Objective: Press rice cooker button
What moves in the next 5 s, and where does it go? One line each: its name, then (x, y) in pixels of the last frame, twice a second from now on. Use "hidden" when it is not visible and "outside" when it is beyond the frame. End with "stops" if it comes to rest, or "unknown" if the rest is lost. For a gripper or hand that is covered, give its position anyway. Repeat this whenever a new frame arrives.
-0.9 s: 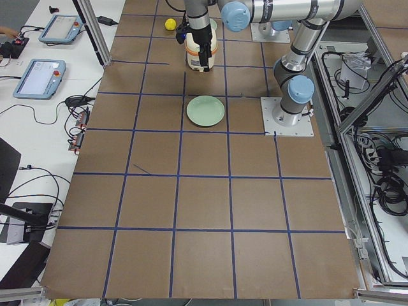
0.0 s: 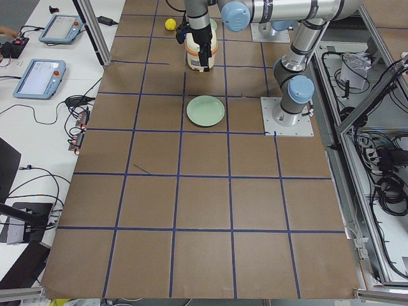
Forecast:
white rice cooker lid: (201, 39) (201, 39) (201, 39) (201, 39) (201, 39) (202, 35) (204, 31) (205, 27) stops

